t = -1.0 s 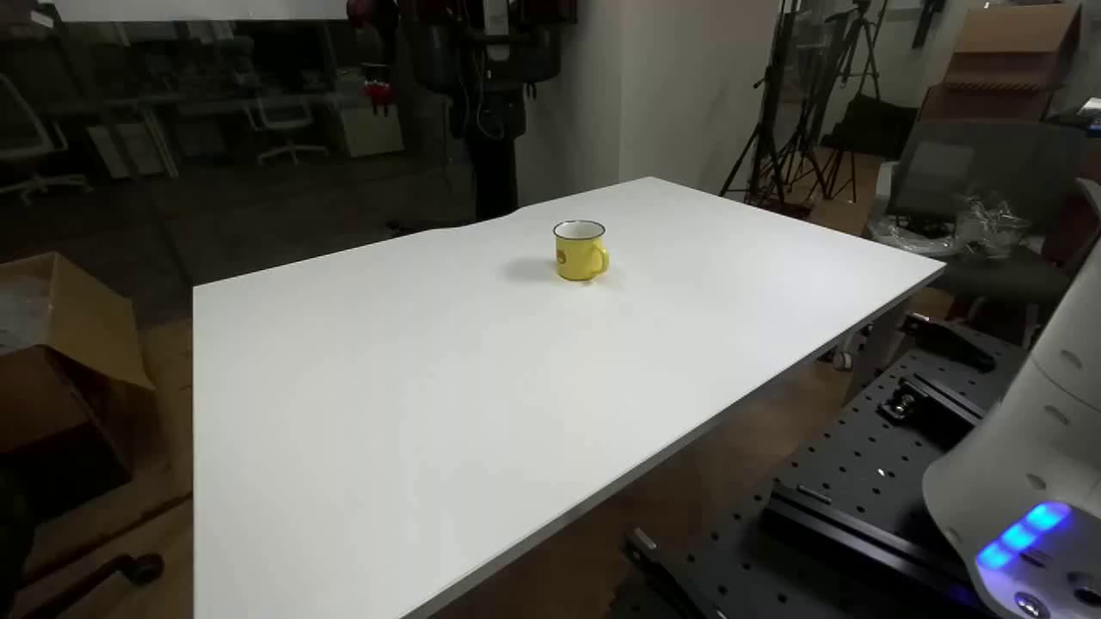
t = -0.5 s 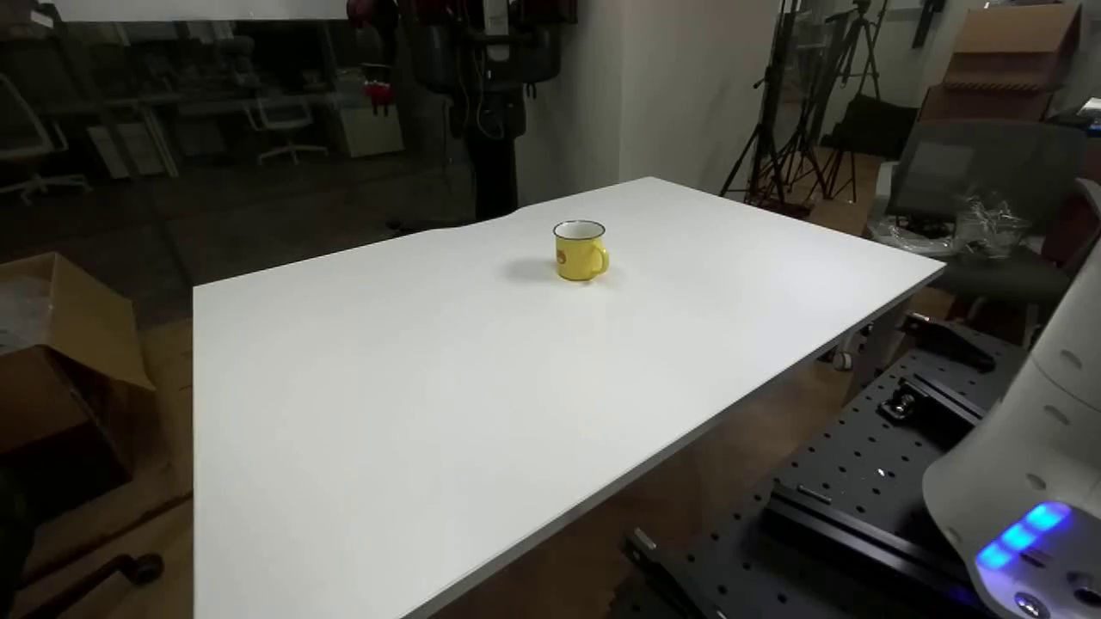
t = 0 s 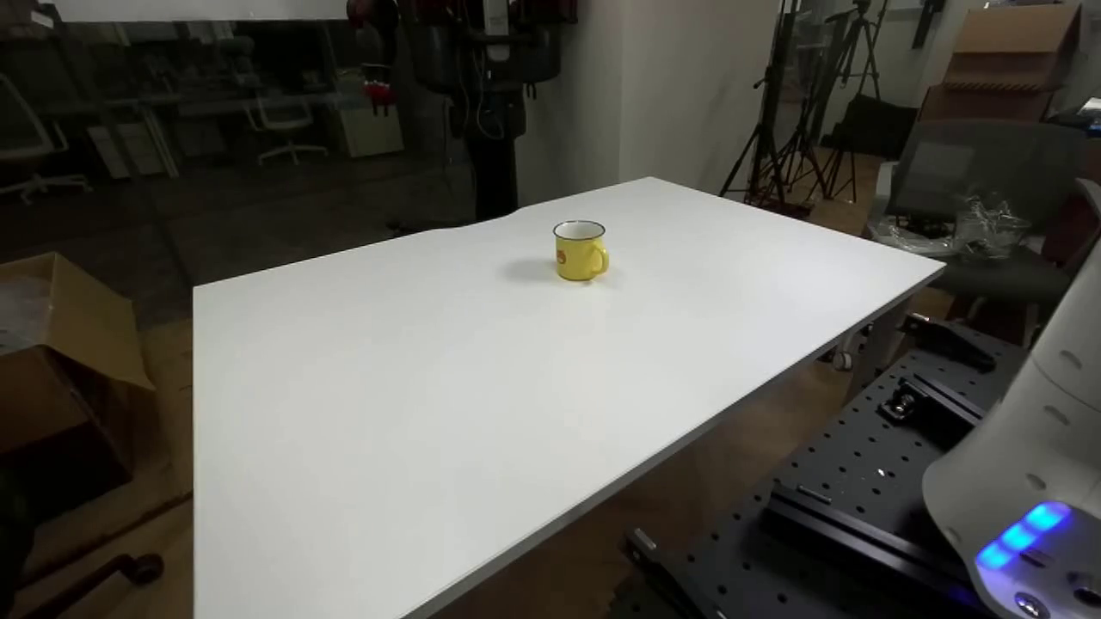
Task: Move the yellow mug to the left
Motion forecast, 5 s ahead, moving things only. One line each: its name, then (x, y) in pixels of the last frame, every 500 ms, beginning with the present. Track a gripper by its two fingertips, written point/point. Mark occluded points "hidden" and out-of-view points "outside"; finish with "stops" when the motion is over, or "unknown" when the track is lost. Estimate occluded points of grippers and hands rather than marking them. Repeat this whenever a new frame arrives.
gripper: outside outside (698, 25)/(656, 24) (690, 46)/(648, 49) (645, 120)/(609, 129) (641, 121)/(606, 130) (582, 181)/(553, 196) (579, 192)/(551, 208) (577, 217)/(549, 235) (590, 233)/(568, 254) (600, 236)/(592, 253)

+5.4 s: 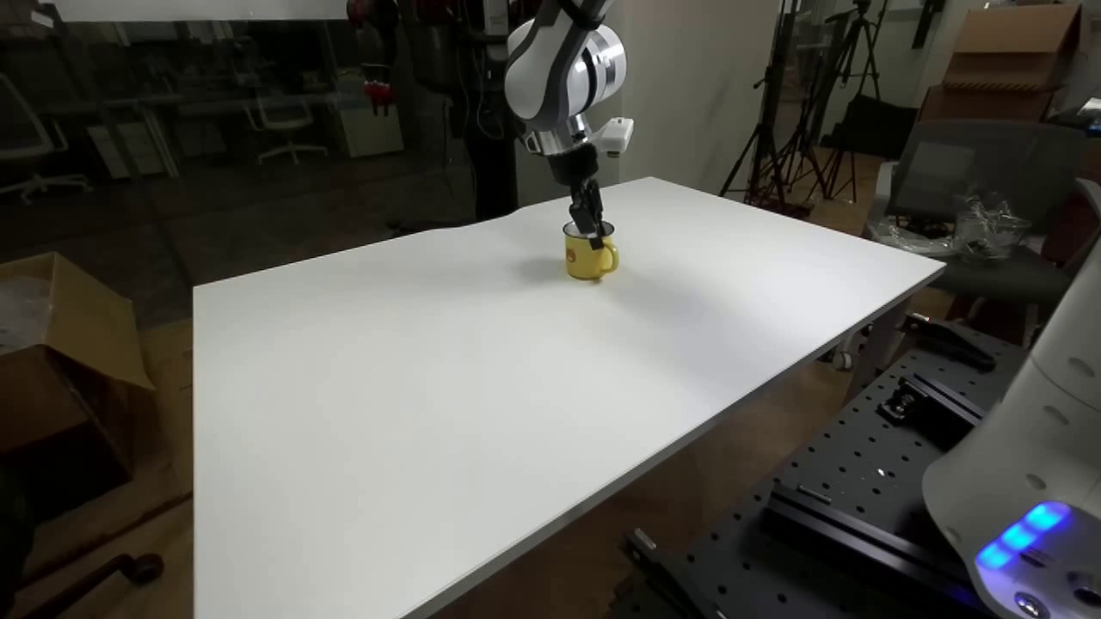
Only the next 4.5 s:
yellow mug: (590, 249) (575, 250) (560, 252) (543, 253) (515, 255) (494, 256) stops
gripper: (600, 238)/(597, 246) (598, 237)/(597, 239) (570, 239)/(569, 241) (543, 243)/(543, 245) (509, 246)/(509, 248) (486, 244)/(485, 247) (486, 245)/(484, 247) (490, 242)/(481, 253) (486, 217)/(467, 239) (479, 178)/(458, 198)

